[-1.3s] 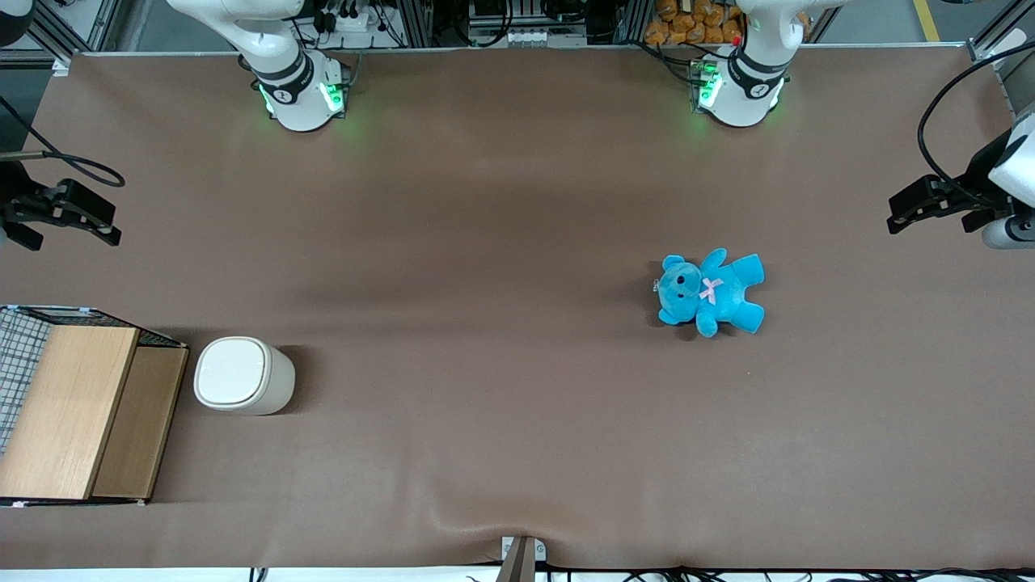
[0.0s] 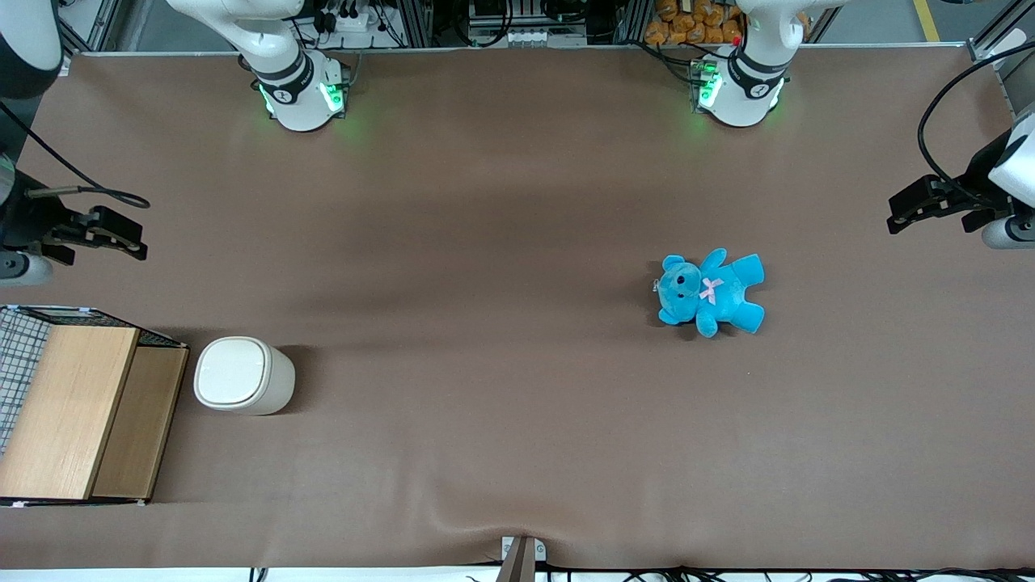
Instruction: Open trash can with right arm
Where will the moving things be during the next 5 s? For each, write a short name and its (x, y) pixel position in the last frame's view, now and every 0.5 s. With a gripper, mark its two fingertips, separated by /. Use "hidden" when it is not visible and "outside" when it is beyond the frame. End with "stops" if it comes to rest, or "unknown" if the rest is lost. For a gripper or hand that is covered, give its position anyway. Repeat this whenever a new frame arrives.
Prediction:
gripper: (78, 260)/(144, 255) (124, 305)/(184, 298) (182, 350)/(209, 347) (210, 362)/(210, 362) (211, 362)/(211, 362) (208, 370)/(208, 369) (208, 375)/(209, 375) (208, 378)/(208, 378) stops

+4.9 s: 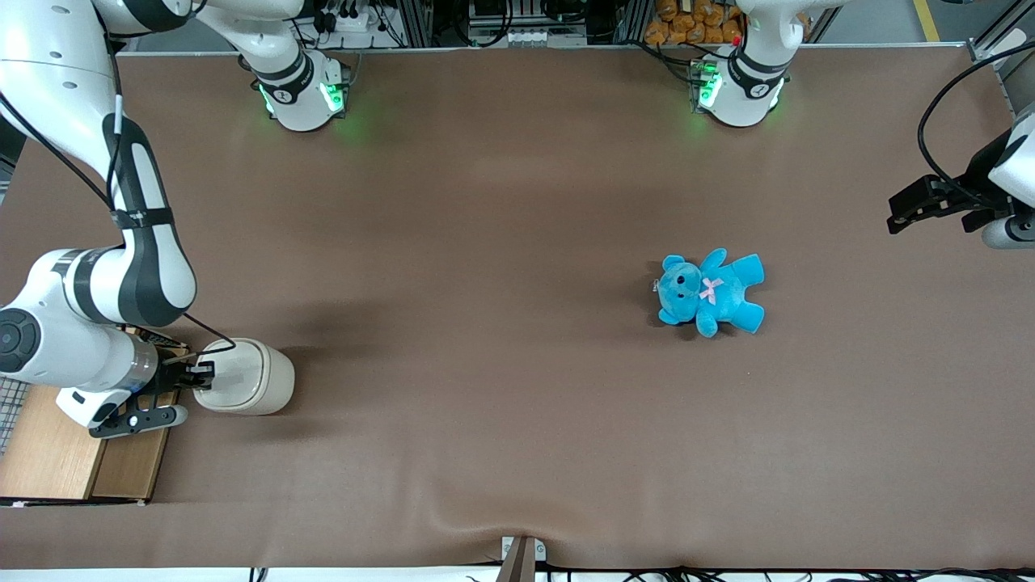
gripper: (208, 385)/(209, 385) (207, 377)/(207, 377) (211, 360)/(212, 360) (204, 345)/(204, 345) (160, 326)/(196, 321) (80, 298)/(139, 292) (50, 250)/(113, 245) (44, 222)/(107, 217) (46, 212)/(110, 206) (39, 198)/(104, 194) (34, 200)/(100, 197)

